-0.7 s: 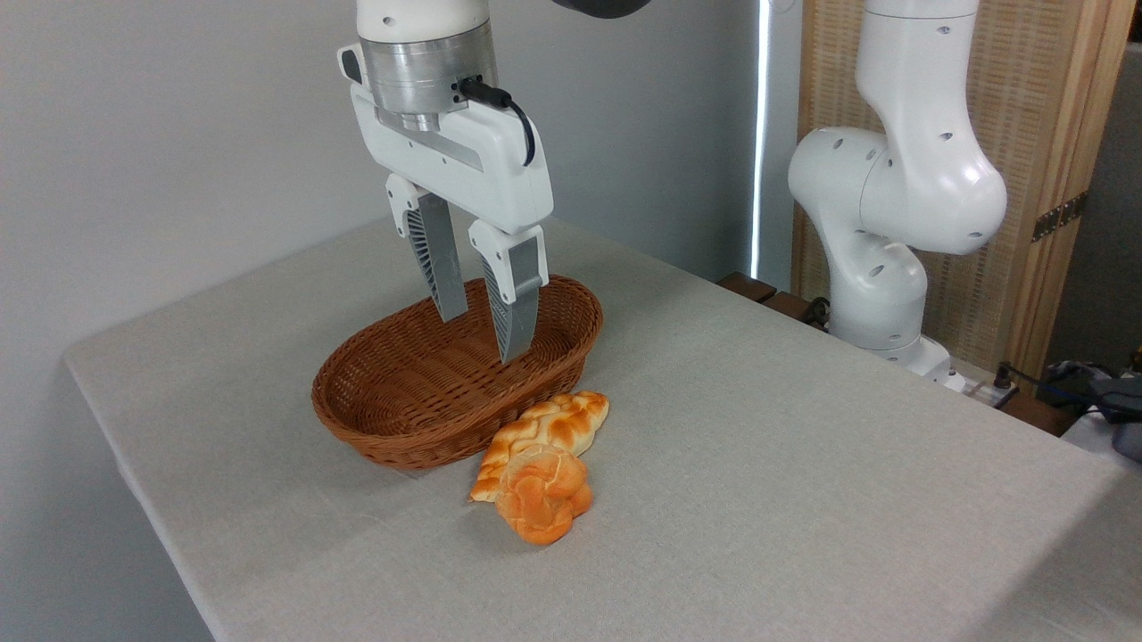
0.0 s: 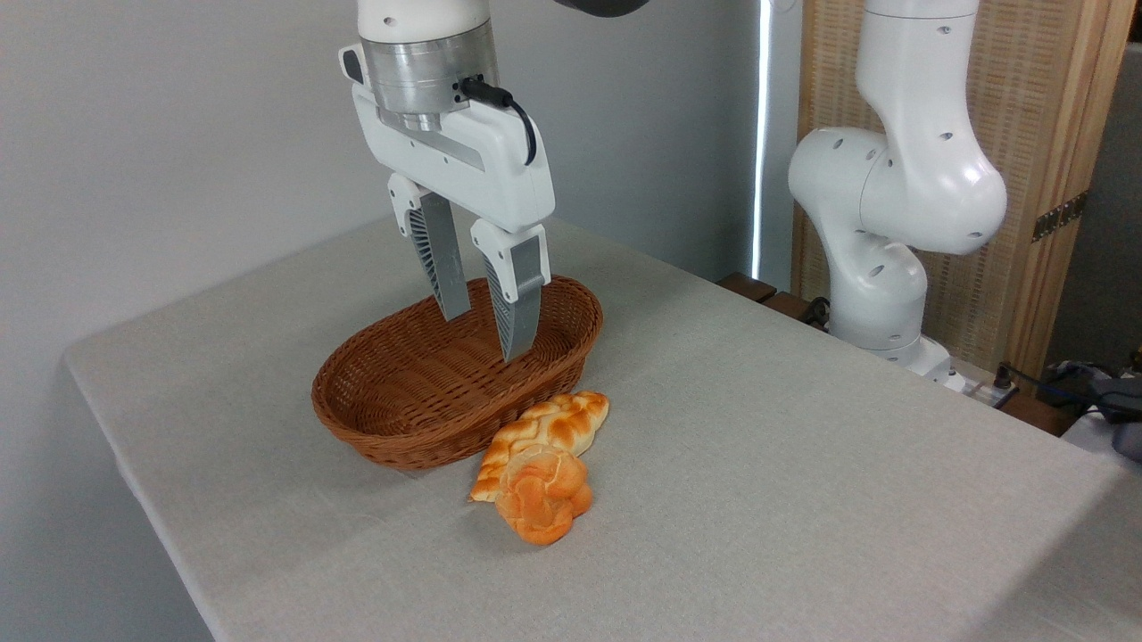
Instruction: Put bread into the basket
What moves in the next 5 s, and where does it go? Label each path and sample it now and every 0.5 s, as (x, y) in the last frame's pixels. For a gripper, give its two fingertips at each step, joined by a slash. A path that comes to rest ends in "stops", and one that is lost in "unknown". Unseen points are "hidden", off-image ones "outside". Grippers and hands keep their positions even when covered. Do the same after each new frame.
round orange bread roll: (544, 496) (544, 496) (544, 496) (544, 496) (544, 496) (543, 496) (521, 469) (494, 436) (471, 413) (450, 392) (443, 383)
robot gripper: (455, 317)/(514, 358) (456, 317)/(515, 358) (460, 338)/(521, 380) (483, 396)/(545, 441) (513, 446)/(572, 490) (526, 470)/(576, 507) (510, 446)/(549, 476) (486, 410)/(515, 433) (456, 365)/(484, 390) (423, 317)/(453, 348) (428, 316)/(478, 362)

